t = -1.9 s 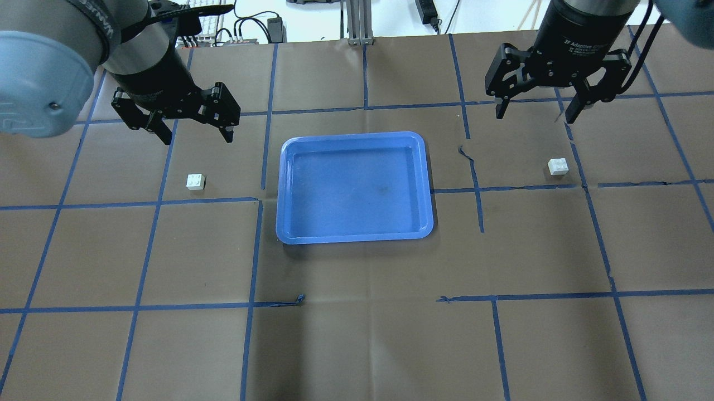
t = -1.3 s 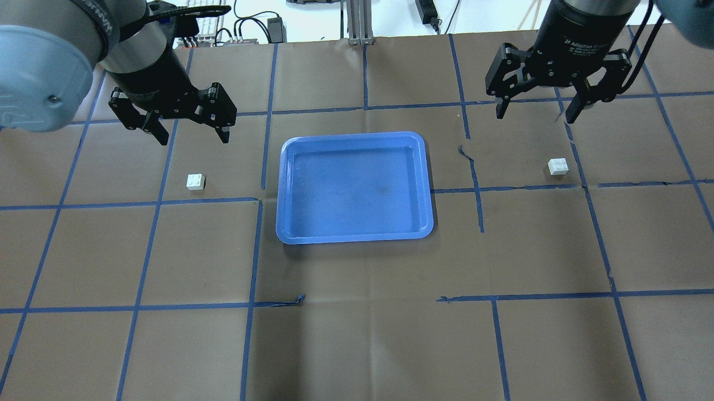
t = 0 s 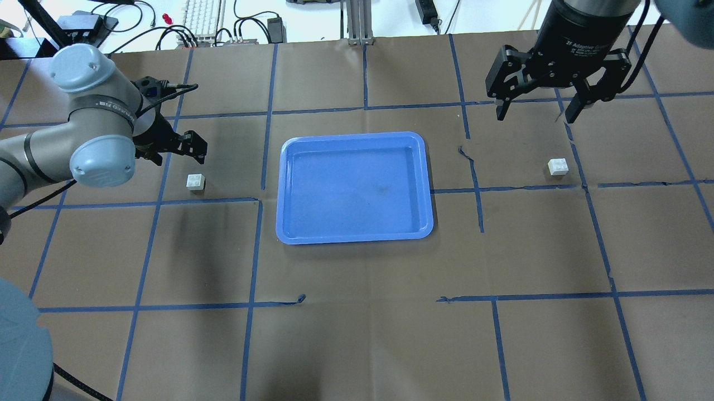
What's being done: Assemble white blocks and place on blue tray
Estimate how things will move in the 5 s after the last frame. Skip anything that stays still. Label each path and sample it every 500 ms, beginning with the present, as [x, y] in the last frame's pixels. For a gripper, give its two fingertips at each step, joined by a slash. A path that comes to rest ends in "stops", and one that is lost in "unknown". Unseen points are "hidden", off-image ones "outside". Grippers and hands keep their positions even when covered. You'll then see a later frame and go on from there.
small white block: [195, 182] [195, 182] [195, 182] [201, 177] [215, 165] hidden [348, 186] stops
robot's left gripper: [162, 161]/[200, 159] [178, 174]/[212, 176] [182, 182]/[213, 185] [190, 176]/[204, 177] [240, 160]/[251, 166] [318, 166]/[323, 178] [345, 178]/[347, 192] [347, 183]/[349, 196] [347, 185]/[348, 199] [345, 171]/[348, 201] [337, 136]/[341, 176]
robot's right gripper: [502, 117]/[565, 119] [510, 126]/[558, 104] [549, 117]/[558, 75] [604, 103]/[586, 61] [607, 121]/[591, 84] [588, 148]/[574, 115] [573, 166]/[560, 134] [564, 177]/[551, 145] [562, 173]/[552, 146] [560, 172]/[552, 149] [559, 166]/[554, 154]

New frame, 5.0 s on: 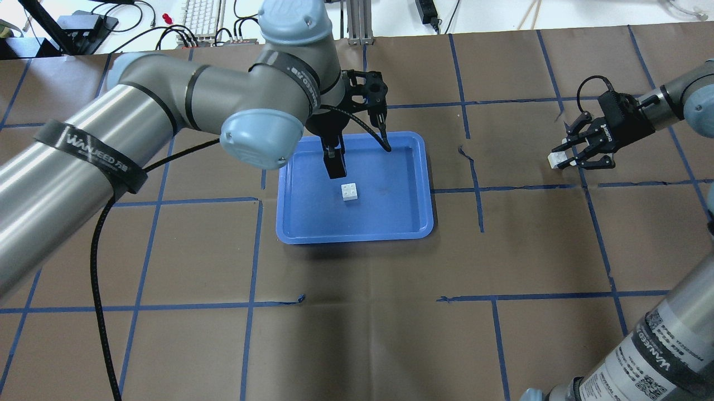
small white block: [557, 159] [566, 139] [501, 143] [437, 149] [392, 158] [374, 167] [369, 177] [365, 183] [364, 185] [362, 188] [360, 192]
robot's left gripper: [335, 134]/[340, 174] [319, 120]/[324, 166] [271, 109]/[287, 154] [180, 99]/[220, 131] [147, 99]/[205, 107] [148, 111]/[208, 110] [151, 119]/[210, 118] [148, 123]/[207, 124] [143, 127]/[202, 128] stops
robot's right gripper: [560, 165]/[555, 153] [565, 148]/[560, 134] [504, 150]/[500, 136] [432, 156]/[430, 142] [388, 164]/[388, 150] [371, 174]/[372, 160] [367, 183]/[368, 170] [362, 190]/[363, 177] [362, 192]/[362, 179] [359, 194]/[360, 181] [359, 198]/[360, 185]

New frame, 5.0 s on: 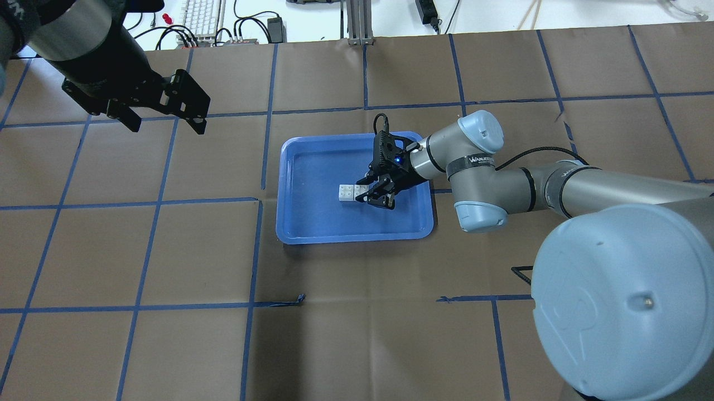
robot's right gripper: [359, 199]/[360, 186] [359, 199]/[360, 186] [359, 199]/[359, 186] [359, 200]/[359, 187] [358, 199]/[359, 186] [358, 199]/[359, 186] [358, 200]/[359, 184] [360, 203]/[361, 175] [370, 188]/[377, 155] [407, 168]/[429, 140] [466, 138]/[506, 121]

